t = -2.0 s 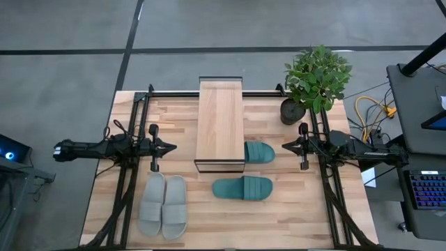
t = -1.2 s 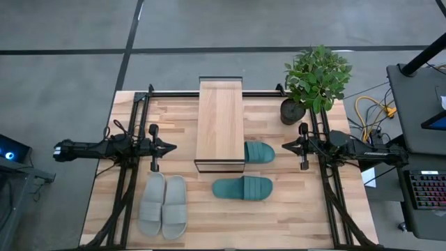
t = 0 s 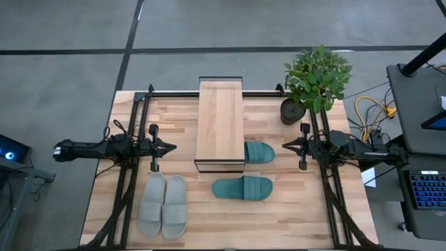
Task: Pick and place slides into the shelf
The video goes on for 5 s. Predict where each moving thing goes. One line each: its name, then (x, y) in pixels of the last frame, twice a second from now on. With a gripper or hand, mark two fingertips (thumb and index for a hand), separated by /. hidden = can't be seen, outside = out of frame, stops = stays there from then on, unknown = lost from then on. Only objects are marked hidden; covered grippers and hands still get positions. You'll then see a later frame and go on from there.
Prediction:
robot's left gripper: (176, 147)/(176, 147) (176, 146)/(176, 146) (174, 139)/(174, 141) (178, 127)/(179, 135) (190, 126)/(191, 135) (192, 129)/(193, 137) (194, 133)/(195, 141) (191, 130)/(193, 138) stops
robot's right gripper: (282, 146)/(282, 146) (285, 142)/(285, 142) (284, 137)/(284, 134) (284, 138)/(285, 128) (277, 142)/(277, 131) (279, 143)/(279, 134) (277, 145)/(277, 136) (273, 150)/(274, 141) (272, 152)/(272, 143) (264, 142)/(269, 136) (263, 147)/(267, 145)

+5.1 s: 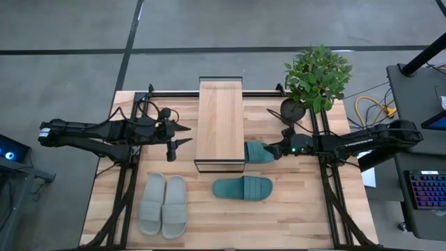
teal slide sandal: (247, 152) (247, 152) (245, 152) (245, 152) (245, 152) (253, 146) (264, 138) (275, 129) (275, 124) (272, 120) (260, 120)
robot's right gripper: (264, 148)/(268, 146) (264, 147)/(268, 146) (255, 154)/(260, 152) (254, 155)/(256, 154) (256, 156)/(256, 155) (267, 147)/(267, 147) (275, 142)/(275, 142) (284, 135)/(284, 135) (284, 130)/(284, 130) (283, 126)/(283, 126) (271, 128)/(271, 128)

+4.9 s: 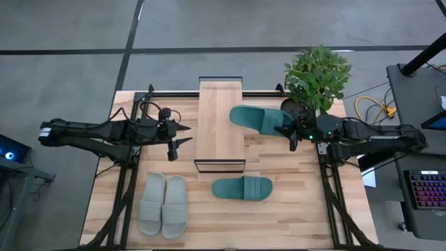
teal slide sandal: (263, 119) (247, 121) (243, 122) (242, 121) (244, 121) (244, 119) (244, 116) (244, 117) (243, 118) (240, 118) (238, 117)
robot's left gripper: (189, 127)/(191, 135) (189, 127)/(191, 135) (191, 114)/(192, 121) (201, 103)/(200, 107) (197, 100)/(200, 107) (194, 110)/(196, 117) (204, 111)/(205, 117) (213, 111)/(214, 117) (217, 113)/(218, 115) (211, 109)/(211, 111) (207, 106)/(208, 107)
robot's right gripper: (274, 128)/(274, 128) (259, 128)/(259, 128) (256, 129)/(256, 129) (256, 129)/(256, 128) (258, 129)/(258, 129) (258, 126)/(258, 126) (258, 124)/(258, 124) (258, 125)/(258, 125) stops

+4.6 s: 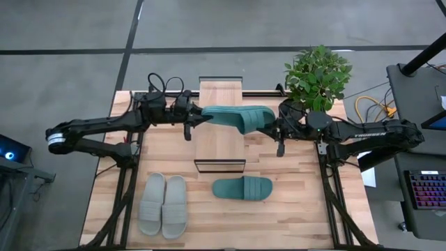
teal slide sandal: (239, 118) (238, 117) (230, 106) (221, 94) (218, 92) stops
robot's left gripper: (209, 108)/(210, 110) (207, 105)/(208, 107) (204, 101)/(205, 102) (196, 93)/(196, 93) (195, 93)/(196, 93) (195, 92)/(195, 92) (189, 90)/(194, 89) (187, 96)/(192, 95) (178, 88)/(183, 90) (175, 84)/(178, 98) (188, 86)/(189, 101)

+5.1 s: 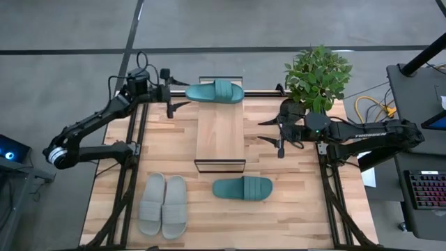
human hand: outside outside outside outside outside outside (132, 245)/(144, 247) (137, 241)/(154, 245) (138, 241)/(154, 245) (139, 240)/(156, 245) (144, 236)/(160, 242)
robot's left gripper: (189, 84)/(191, 99) (186, 82)/(189, 93) (185, 85)/(187, 96) (185, 88)/(187, 103) (186, 93)/(186, 106) (190, 95)/(189, 105) (192, 89)/(192, 98) (193, 87)/(193, 96) (193, 90)/(193, 92) (194, 87)/(194, 89) (199, 86)/(199, 87)
robot's right gripper: (256, 136)/(257, 126) (244, 117)/(247, 109) (238, 109)/(240, 101) (234, 106)/(234, 99) stops

